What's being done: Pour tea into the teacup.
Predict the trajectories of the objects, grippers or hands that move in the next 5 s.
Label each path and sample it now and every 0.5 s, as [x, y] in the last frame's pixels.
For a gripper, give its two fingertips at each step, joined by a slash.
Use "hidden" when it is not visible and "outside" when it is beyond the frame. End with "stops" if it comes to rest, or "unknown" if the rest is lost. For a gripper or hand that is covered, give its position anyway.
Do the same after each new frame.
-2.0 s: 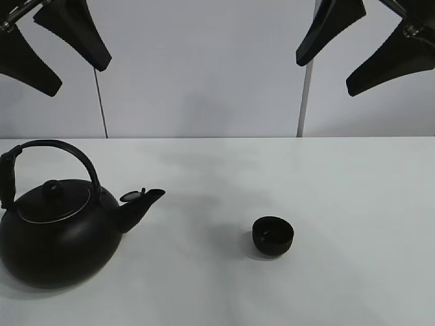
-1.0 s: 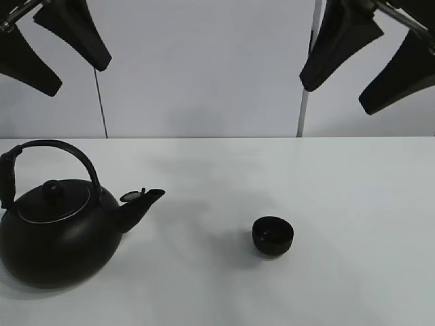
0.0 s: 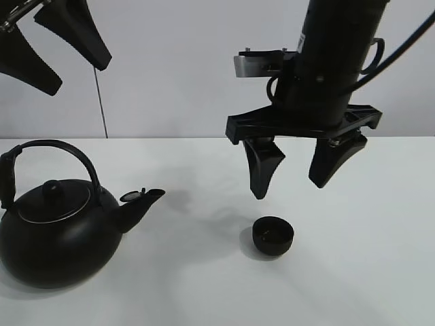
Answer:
small black teacup: [273, 236] [273, 236] [273, 236] [274, 234] [242, 211] [208, 214] [201, 223] [202, 232] [202, 236] stops
right gripper: [259, 197]/[318, 185] [251, 226]/[308, 212] [256, 250]/[311, 233] [258, 249]/[298, 237] [224, 225]/[265, 215] [190, 231]/[231, 217] [184, 233]/[227, 218] [185, 233]/[231, 217] [201, 194]/[252, 184] [255, 145]/[310, 146] [340, 151]/[401, 156]

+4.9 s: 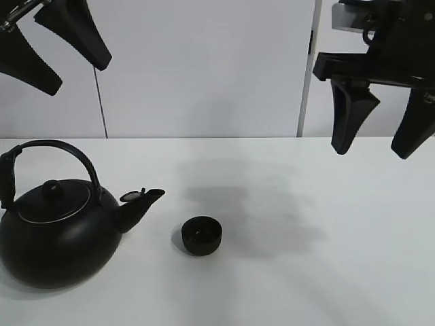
left gripper: [56, 91]/[105, 66] [56, 91]/[105, 66] [57, 89]/[106, 64] [57, 65]/[105, 42] [54, 24]/[100, 5] outside outside outside [0, 109]/[16, 84] [0, 128]/[15, 103] [0, 134]/[15, 108]
right gripper: [340, 152]/[402, 157] [339, 145]/[399, 149] [329, 138]/[388, 145] [316, 131]/[374, 142] [313, 127]/[370, 138] [312, 126]/[370, 137] [311, 125]/[369, 137] [309, 122]/[366, 133] [308, 120]/[364, 130] [308, 120]/[364, 130] [307, 117]/[362, 127]

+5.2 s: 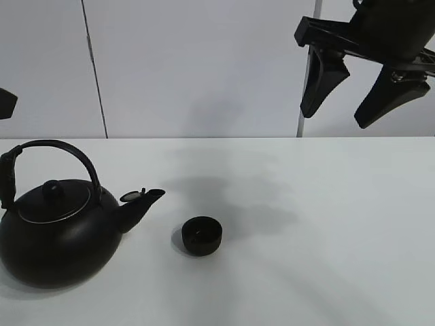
black teapot: [67, 223] [67, 223] [67, 223] [67, 223] [67, 223] [66, 223] [65, 217] [84, 176] [107, 169] [110, 175] [114, 181]
left gripper: [0, 132]/[15, 107] [0, 132]/[15, 107] outside [3, 206]/[20, 168] [15, 224]/[38, 188] [24, 205]/[33, 177] [26, 199]/[35, 168] [56, 151]/[56, 124] [93, 139]/[82, 117] [103, 148]/[84, 125] [111, 160]/[94, 129]
right gripper: [306, 115]/[361, 126] [294, 88]/[345, 99] [285, 61]/[334, 75] [282, 64]/[331, 80] [286, 83]/[336, 99] [285, 83]/[336, 99] [284, 86]/[336, 103] [291, 106]/[345, 123] stops

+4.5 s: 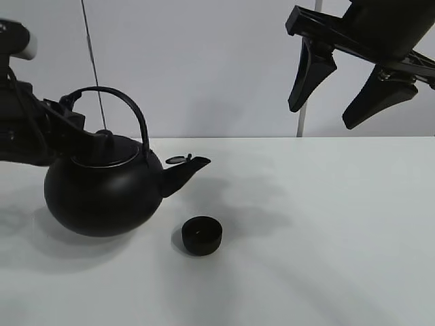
black teapot: [110, 175] [114, 181] [116, 185] [109, 180] [102, 182] [99, 185] [99, 185] [100, 188] [102, 189] [110, 171] [92, 206]
left gripper: [103, 148]/[84, 125] [111, 160]/[94, 129] [115, 169]/[100, 131] [108, 166]/[93, 127] [100, 170]/[85, 129] [97, 173]/[82, 131] [97, 173]/[82, 131] [98, 175]/[85, 133] [101, 176]/[87, 134] [100, 149]/[81, 122] [74, 183]/[59, 157]

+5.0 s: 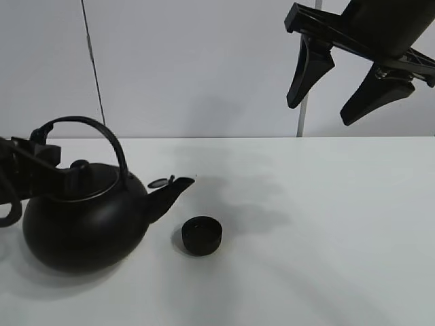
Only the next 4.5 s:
black teapot: [92, 206] [85, 214] [78, 222] [77, 224] [87, 220] stops
left gripper: [75, 182]/[60, 156] [67, 189]/[51, 165] [61, 197]/[45, 172] [65, 203]/[48, 172] [75, 202]/[57, 170] [68, 204]/[56, 169] [35, 193]/[46, 170] [24, 82]/[66, 63] [76, 59]/[122, 45] [85, 110]/[135, 92]
right gripper: [291, 106]/[345, 122] [291, 106]/[345, 122] [291, 106]/[345, 122] [291, 106]/[345, 122] [291, 106]/[345, 122] [291, 106]/[345, 122] [291, 106]/[345, 122] [291, 106]/[345, 122] [293, 111]/[349, 127] [299, 123]/[358, 139]

